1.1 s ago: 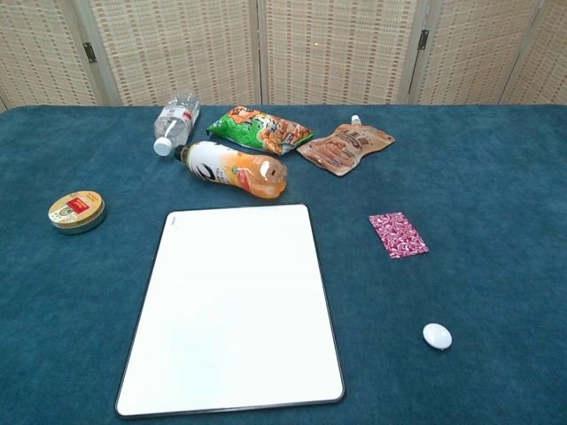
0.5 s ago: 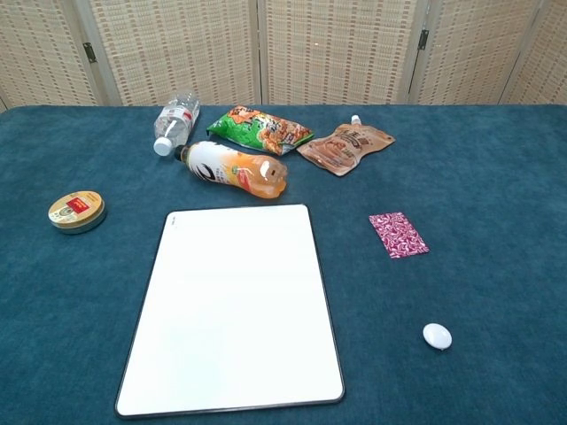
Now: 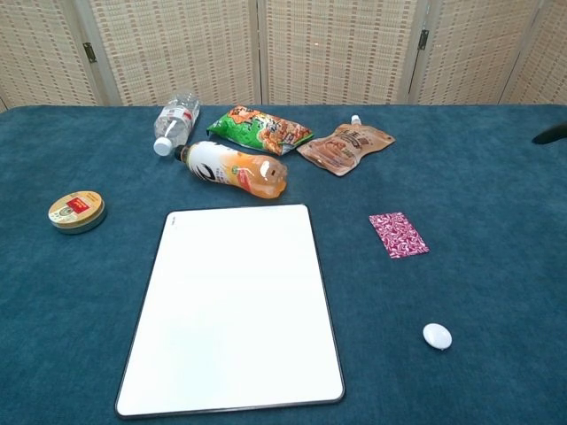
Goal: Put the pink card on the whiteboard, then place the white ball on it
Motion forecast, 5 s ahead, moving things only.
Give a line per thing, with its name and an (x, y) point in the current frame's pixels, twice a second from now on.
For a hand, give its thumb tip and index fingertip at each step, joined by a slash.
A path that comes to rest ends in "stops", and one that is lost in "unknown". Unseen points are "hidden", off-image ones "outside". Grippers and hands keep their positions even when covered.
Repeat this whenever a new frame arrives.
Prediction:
pink patterned card: (399, 235) (399, 235) (399, 235) (399, 235) (399, 235) (398, 236) (386, 231) (321, 236) (266, 268) (263, 279) (263, 279)
five-fingered robot hand: (565, 195)/(533, 142) (461, 234)/(415, 181) (425, 250)/(386, 200) (418, 255)/(383, 207) (414, 258)/(379, 213) (412, 257)/(383, 214) (402, 252)/(371, 209) (341, 259)/(299, 212) (298, 285)/(248, 237) (332, 274)/(270, 211) (447, 321)/(395, 285)

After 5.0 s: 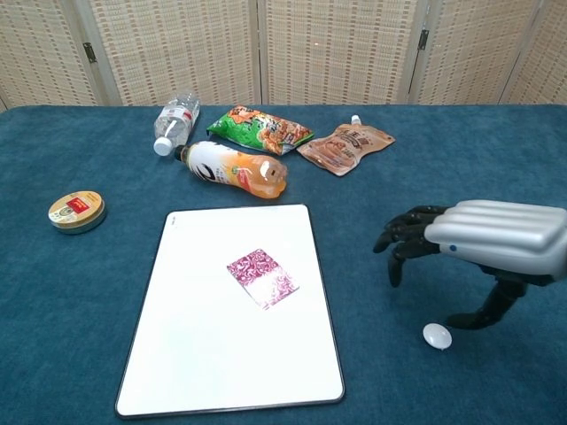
white round magnet: (437, 336) (437, 336) (437, 336) (437, 336) (437, 336) (394, 304) (300, 274) (272, 272) (270, 279) stops
five-fingered robot hand: (447, 321)/(395, 285) (473, 345)/(424, 312) (455, 350)/(412, 321) (451, 348)/(420, 325) (448, 349)/(421, 326) (405, 316)/(380, 295) (311, 285)/(287, 267) (280, 278)/(254, 259) (330, 244)/(281, 195) (409, 197)/(352, 120) outside

